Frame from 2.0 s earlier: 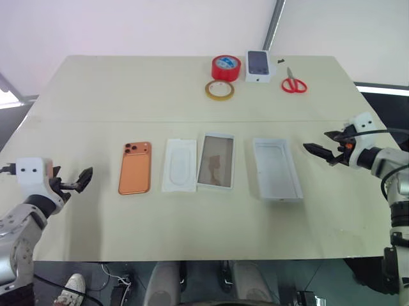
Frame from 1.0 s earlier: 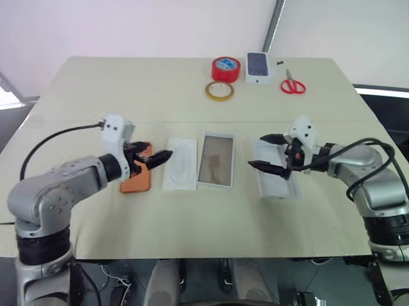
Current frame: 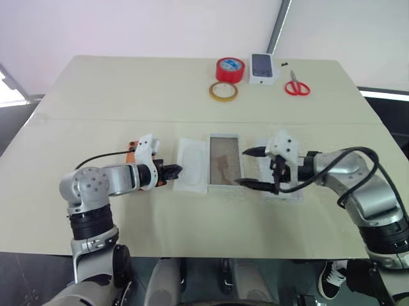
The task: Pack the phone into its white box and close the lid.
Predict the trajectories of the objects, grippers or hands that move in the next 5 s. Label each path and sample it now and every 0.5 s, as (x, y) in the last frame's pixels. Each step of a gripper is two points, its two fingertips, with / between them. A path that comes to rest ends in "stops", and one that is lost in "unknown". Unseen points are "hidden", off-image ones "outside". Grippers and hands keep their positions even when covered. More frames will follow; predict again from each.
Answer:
white paper insert tray: (191, 165) (186, 150) (181, 131) (190, 140) (200, 152) (206, 162) (205, 162) (202, 163) stops
white box base with brown interior: (226, 161) (222, 164) (217, 167) (210, 166) (208, 165) (206, 164) (205, 164) (202, 164) stops
left gripper: (183, 168)/(181, 170) (176, 153)/(175, 155) (170, 135)/(169, 137) (184, 142)/(182, 144) (199, 151)/(196, 154) (209, 157)/(205, 160) (179, 149)/(168, 147) (157, 181)/(139, 167) (147, 182)/(130, 170) (130, 171)/(118, 169) (131, 164)/(122, 169)
right gripper: (235, 181)/(242, 153) (224, 193)/(228, 176) (217, 196)/(218, 192) (218, 189)/(220, 180) (226, 180)/(230, 164) (234, 173)/(238, 151) (219, 152)/(221, 149) (199, 158)/(201, 155) (185, 164)/(187, 160) (168, 168)/(169, 165) (153, 178)/(155, 174)

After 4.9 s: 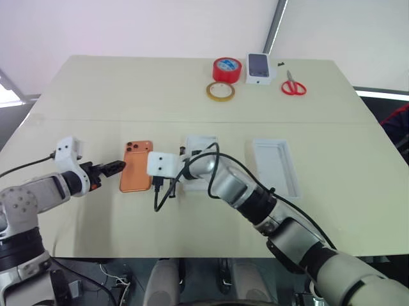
orange phone: (137, 166) (140, 165) (141, 163) (143, 162) (152, 159) (181, 156) (199, 157) (204, 159) (204, 162) stops
left gripper: (126, 164)/(117, 168) (145, 165)/(136, 169) (143, 163)/(137, 167) (142, 160)/(139, 164) (150, 159)/(147, 162) (179, 155)/(176, 159) (198, 156)/(195, 159) (203, 158)/(200, 162) (208, 155)/(199, 161) (199, 158)/(181, 157) (181, 158)/(175, 155)
right gripper: (154, 178)/(155, 174) (152, 177)/(153, 173) (154, 177)/(155, 173) (158, 174)/(159, 171) (174, 162)/(175, 158) (211, 155)/(213, 152) (233, 156)/(235, 153) (231, 159)/(233, 156) (230, 158)/(232, 156) (230, 156)/(232, 153) (231, 161)/(232, 158)

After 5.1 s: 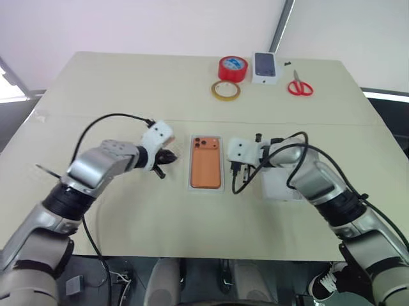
orange phone: (206, 163) (228, 168) (256, 176) (263, 178) (259, 177) stops
white paper insert tray: (206, 163) (228, 169) (256, 176) (263, 178) (259, 178) stops
white box base with brown interior: (205, 164) (228, 170) (256, 177) (263, 180) (259, 178) stops
white box lid with orange phone picture: (281, 170) (292, 173) (305, 176) (309, 176) (306, 173) (295, 167) (272, 151) (248, 136) (224, 154) (235, 165) (244, 169)
left gripper: (177, 158)/(175, 155) (206, 169)/(204, 165) (238, 177)/(237, 174) (244, 180)/(242, 177) (227, 177)/(224, 173) (218, 177)/(216, 172) (206, 163)/(204, 159) (195, 150)/(192, 147) (199, 157)/(196, 153) (221, 165)/(219, 161) (236, 160)/(233, 156)
right gripper: (231, 163)/(232, 159) (247, 170)/(248, 167) (272, 179)/(273, 175) (278, 179)/(279, 175) (285, 175)/(290, 161) (273, 172)/(280, 154) (256, 156)/(261, 145) (239, 140)/(242, 137) (218, 151)/(220, 149) (240, 155)/(242, 152) (272, 155)/(274, 152)

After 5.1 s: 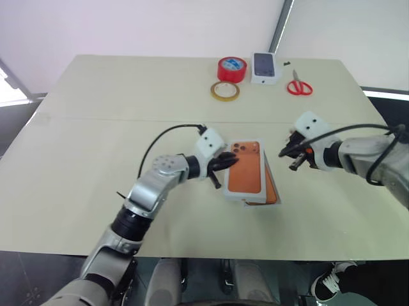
white box lid with orange phone picture: (245, 170) (248, 171) (259, 169) (262, 172) stops
left gripper: (239, 159)/(236, 155) (219, 176)/(217, 172) (240, 175)/(238, 171) (244, 179)/(242, 176) (245, 182)/(242, 178) (241, 182)/(238, 177) (241, 182)/(238, 178) (241, 184)/(239, 180) (241, 183)/(239, 179) (236, 173)/(234, 169) (236, 165)/(233, 161)
right gripper: (279, 156)/(281, 152) (270, 163)/(272, 160) (278, 166)/(280, 163) (279, 172)/(281, 169) (280, 176)/(282, 172) (284, 177)/(286, 174) (284, 183)/(286, 180) (284, 188)/(286, 185) (287, 184)/(289, 181) (283, 170)/(285, 167) (276, 168)/(278, 165)

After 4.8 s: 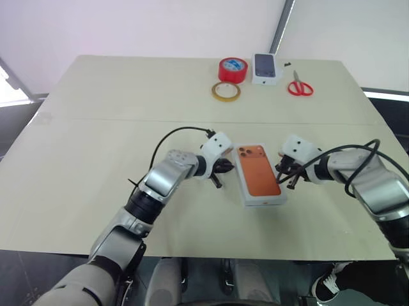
left gripper: (235, 167)/(232, 163) (238, 162)/(235, 159) (238, 162)/(234, 159) (237, 163)/(234, 160) (237, 163)/(234, 160) (237, 163)/(233, 160) (237, 164)/(234, 161) (239, 161)/(236, 157) (249, 150)/(246, 147) (240, 151)/(237, 147) (193, 100)/(190, 97)
right gripper: (275, 168)/(277, 164) (278, 169)/(280, 166) (278, 168)/(280, 165) (278, 168)/(279, 165) (277, 168)/(279, 164) (277, 164)/(279, 161) (276, 164)/(278, 161) (275, 168)/(277, 164) (277, 187)/(279, 184) (277, 184)/(279, 181) (286, 136)/(288, 133)

